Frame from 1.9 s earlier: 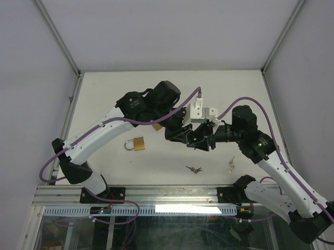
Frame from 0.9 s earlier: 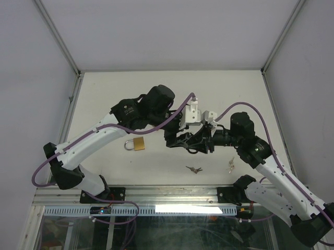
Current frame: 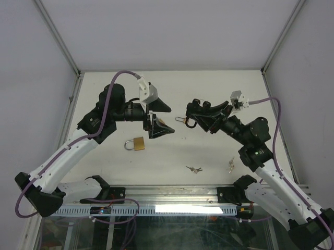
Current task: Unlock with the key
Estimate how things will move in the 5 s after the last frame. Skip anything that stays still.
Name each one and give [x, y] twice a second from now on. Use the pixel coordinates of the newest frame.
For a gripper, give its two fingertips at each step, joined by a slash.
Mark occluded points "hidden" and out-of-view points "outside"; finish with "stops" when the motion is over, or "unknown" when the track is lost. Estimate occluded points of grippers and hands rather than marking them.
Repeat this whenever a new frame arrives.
black padlock: [193, 113] [193, 103] [192, 103] [192, 105] [189, 107] [189, 122] [189, 123] [189, 124] [189, 124] [187, 120] [201, 119]
black-headed keys: [205, 104] [207, 93] [207, 95] [206, 103] [202, 110] [201, 129] [201, 131] [201, 132] [200, 133] [197, 133] [210, 129]
robot's left gripper: [171, 110]/[175, 130] [189, 111]/[192, 127] [193, 118]/[193, 119] [189, 115]/[189, 116] [178, 111]/[178, 112] [178, 124]/[178, 126] [179, 126]/[179, 128] [179, 127]/[179, 128] [178, 117]/[178, 119] [179, 100]/[180, 107] [171, 106]/[172, 123]
robot's right gripper: [191, 113]/[194, 109] [192, 101]/[194, 98] [193, 103]/[195, 100] [193, 108]/[196, 106] [191, 124]/[202, 116] [200, 127]/[211, 108] [185, 127]/[191, 114] [188, 125]/[190, 121] [187, 124]/[189, 122] [186, 120]/[189, 122] [201, 118]/[204, 120]

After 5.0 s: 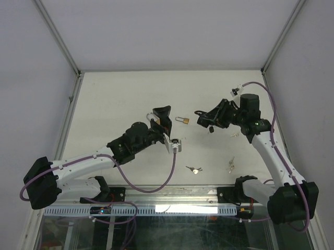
black padlock: [202, 119] [209, 116] [215, 113] [218, 112] [219, 113] stops
black-headed keys: [211, 129] [215, 125] [219, 121] [221, 120] [222, 122] [223, 123] [223, 123] [223, 123] [223, 123] hidden hidden
silver keys on a ring: [194, 169] [194, 169] [194, 169] [194, 169] [194, 169] [194, 169] [194, 169] [194, 169] [194, 169] [188, 160] [182, 147]
robot's left gripper: [171, 108]/[172, 125] [169, 108]/[170, 127] [167, 108]/[169, 127] [167, 109]/[170, 129] [159, 114]/[167, 132] [151, 130]/[159, 144] [150, 138]/[157, 152] [152, 141]/[157, 157] [154, 143]/[157, 156] [168, 155]/[167, 163] [175, 151]/[175, 156]
robot's right gripper: [202, 117]/[205, 119] [220, 101]/[223, 104] [215, 112]/[217, 115] [217, 106]/[225, 118] [224, 91]/[237, 99] [187, 148]/[196, 146] [193, 169]/[201, 166] [193, 170]/[196, 168] [194, 169]/[194, 169] [188, 161]/[188, 161] [183, 142]/[183, 142]

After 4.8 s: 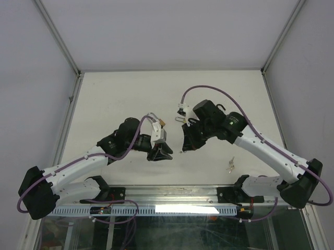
silver keys on a ring: [182, 151] [181, 139] [177, 142] [177, 143] [177, 143] [178, 143] [179, 143] [178, 143] [176, 141] [173, 139] [171, 137]
robot's left gripper: [173, 153]/[173, 158] [175, 145]/[176, 151] [179, 138]/[180, 148] [178, 143]/[178, 150] [177, 145]/[177, 147] [178, 143]/[178, 149] [178, 145]/[178, 146] [175, 146]/[175, 146] [176, 143]/[176, 144] [175, 139]/[175, 140] [165, 129]/[165, 129]
robot's right gripper: [184, 149]/[184, 149] [180, 135]/[180, 135] [177, 139]/[177, 139] [177, 139]/[177, 139] [177, 139]/[177, 139] [177, 139]/[177, 139] [178, 138]/[178, 138] [180, 141]/[180, 141] [179, 148]/[180, 147] [185, 146]/[189, 143] [178, 135]/[186, 132]

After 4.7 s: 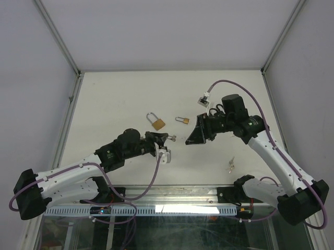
silver keys on a ring: [171, 138] [171, 136] [170, 134] [174, 134] [178, 135] [180, 142] [181, 146] [181, 141] [182, 137] [184, 134] [183, 133]
robot's left gripper: [168, 135]/[168, 135] [167, 127]/[166, 127] [167, 126]/[167, 127] [167, 126]/[167, 126] [169, 120]/[170, 136] [172, 139]/[172, 146] [176, 141]/[176, 147] [178, 143]/[178, 143] [178, 133]/[178, 133] [179, 130]/[179, 131] [179, 130]/[180, 130]
robot's right gripper: [186, 142]/[191, 139] [169, 126]/[177, 123] [165, 132]/[168, 131] [168, 134]/[168, 134] [176, 135]/[176, 135] [179, 144]/[179, 144] [178, 145]/[178, 145] [177, 145]/[177, 145] [183, 138]/[190, 122] [182, 132]/[183, 124] [181, 130]/[181, 128]

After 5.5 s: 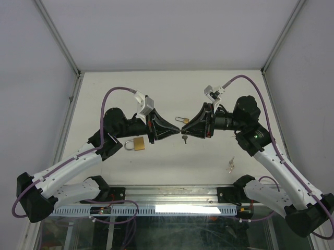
silver keys on a ring: [184, 135] [183, 135] [185, 136] [186, 138] [188, 139] [188, 138] [188, 138] [188, 138] [181, 134] [180, 130] [180, 128]
large brass padlock: [135, 144] [135, 144] [135, 144] [135, 144] [135, 144] [135, 144] [135, 144] [136, 145] [154, 130] [164, 124] [165, 122]
robot's left gripper: [180, 130]/[180, 130] [180, 130]/[180, 130] [172, 121]/[177, 139] [142, 126]/[149, 144] [137, 135]/[138, 152] [140, 137]/[140, 153] [140, 138]/[140, 154] [142, 141]/[141, 152] [162, 117]/[162, 132] [169, 116]/[169, 130] [170, 114]/[170, 128]
robot's right gripper: [181, 131]/[181, 129] [181, 130]/[181, 130] [185, 132]/[185, 132] [186, 135]/[186, 135] [187, 136]/[187, 136] [187, 135]/[187, 135] [187, 135]/[187, 135] [187, 135]/[187, 135] [178, 135]/[178, 135] [180, 126]/[180, 126] [179, 124]/[179, 124]

